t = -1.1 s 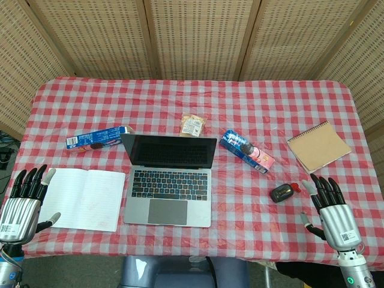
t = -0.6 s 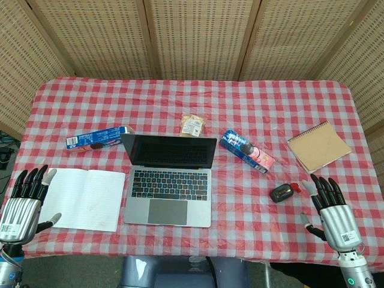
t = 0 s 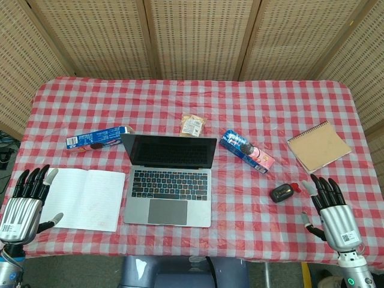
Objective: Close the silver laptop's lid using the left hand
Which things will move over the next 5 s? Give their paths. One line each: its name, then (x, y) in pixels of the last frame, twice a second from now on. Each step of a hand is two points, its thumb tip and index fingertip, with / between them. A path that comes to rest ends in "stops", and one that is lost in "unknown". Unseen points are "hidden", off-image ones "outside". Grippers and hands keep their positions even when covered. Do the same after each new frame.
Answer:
silver laptop: (169, 180) (169, 180) (169, 180) (169, 180) (169, 180) (169, 182) (169, 186) (168, 192) (168, 196) stops
left robot hand: (62, 214)/(57, 170) (69, 185)/(82, 155) (100, 155)/(119, 125) (132, 138)/(149, 117) (149, 140)/(163, 125) (156, 149)/(170, 135) (153, 157)/(167, 144) (148, 167)/(164, 155) (143, 182)/(160, 171) (139, 198)/(157, 188) (139, 211)/(157, 203)
right robot hand: (303, 213)/(303, 181) (304, 210)/(303, 180) (305, 207)/(304, 177) (307, 206)/(306, 175) (308, 204)/(306, 174) (306, 204)/(305, 175) (304, 205)/(303, 176) (302, 207)/(299, 179) (302, 208)/(299, 179) (302, 209)/(299, 180) (307, 207)/(304, 178)

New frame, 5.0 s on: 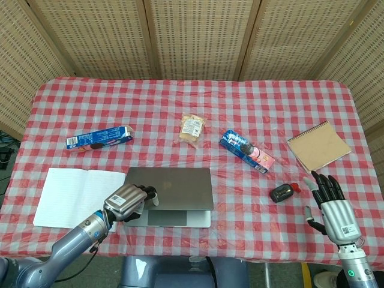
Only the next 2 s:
left robot hand: (139, 212)/(157, 204) (142, 221)/(158, 214) (143, 226)/(157, 219) (145, 225)/(160, 216) (147, 221)/(165, 208)

